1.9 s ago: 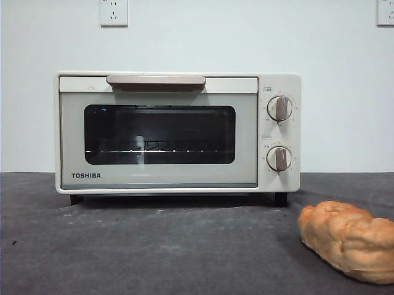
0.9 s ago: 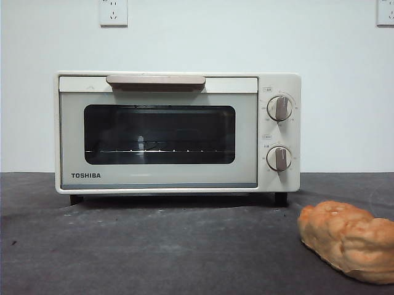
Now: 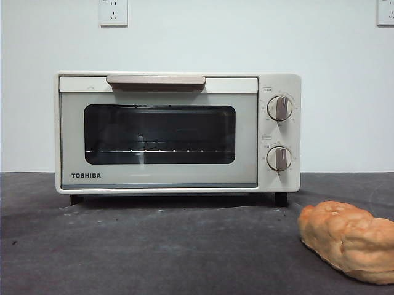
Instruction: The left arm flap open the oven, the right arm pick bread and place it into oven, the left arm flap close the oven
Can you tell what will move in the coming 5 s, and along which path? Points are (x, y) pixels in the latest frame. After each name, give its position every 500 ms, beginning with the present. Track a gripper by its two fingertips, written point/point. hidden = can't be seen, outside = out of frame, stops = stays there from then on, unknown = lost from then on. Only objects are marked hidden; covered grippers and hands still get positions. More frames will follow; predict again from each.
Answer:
golden bread loaf: (351, 242) (351, 242) (351, 242) (351, 242) (350, 235) (346, 206) (356, 120) (357, 43) (358, 27) stops
left gripper: outside outside outside outside outside outside outside (119, 37)/(124, 32) (142, 62)/(147, 58) (149, 76)/(155, 72) (165, 79)/(170, 74)
right gripper: outside outside (352, 79)/(393, 79) (317, 183)/(370, 181) (309, 226)/(362, 221) (315, 202)/(351, 196) (332, 119)/(366, 114) (334, 42)/(366, 37) (336, 24)/(368, 20) stops

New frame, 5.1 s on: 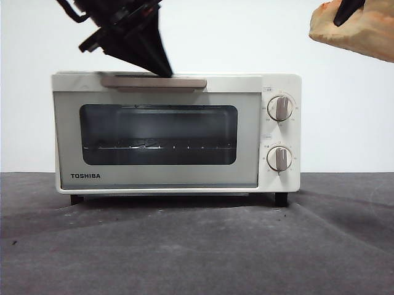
golden bread loaf: (359, 28) (359, 28) (339, 36) (251, 76) (188, 123) (184, 138) (184, 143) stops
oven door with glass window: (158, 132) (151, 148) (151, 206) stops
left gripper: (167, 79)/(172, 74) (156, 127)/(165, 124) (126, 111)/(134, 107) (52, 50)/(60, 45) outside outside outside outside (2, 7)/(7, 4) (29, 58)/(35, 52) (8, 130)/(15, 124)
right gripper: (337, 25)/(369, 21) (337, 25)/(369, 21) (317, 32)/(353, 30) (229, 67)/(276, 75) (178, 107)/(204, 120) (174, 116)/(207, 129) (176, 98)/(224, 115) (237, 2)/(286, 27) (285, 15)/(326, 51) (282, 10)/(324, 48) (282, 10)/(323, 47)

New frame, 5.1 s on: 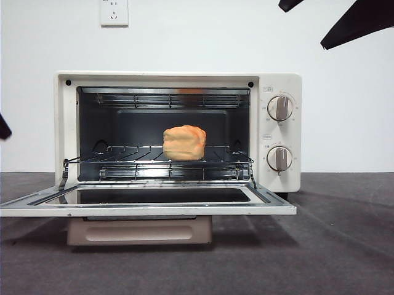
golden bread loaf: (184, 143) (184, 143) (184, 143) (188, 140) (187, 130) (186, 133) (186, 137) stops
oven door with glass window: (151, 206) (151, 206) (151, 206) (152, 197) (153, 152) (158, 131) stops
left gripper: (5, 140)/(12, 133) (12, 208)/(20, 203) (19, 224)/(27, 218) (25, 217)/(33, 210) (38, 176)/(42, 169) (56, 131)/(59, 125) (47, 79)/(51, 72) (19, 50)/(25, 42) outside outside outside
right gripper: (282, 10)/(323, 47) (282, 10)/(323, 47) (282, 10)/(323, 47) (282, 10)/(323, 47) (282, 9)/(324, 48) (282, 9)/(324, 48) (282, 9)/(324, 48) (281, 8)/(322, 46) (281, 6)/(314, 36) (296, 19)/(303, 27) (296, 19)/(303, 26)

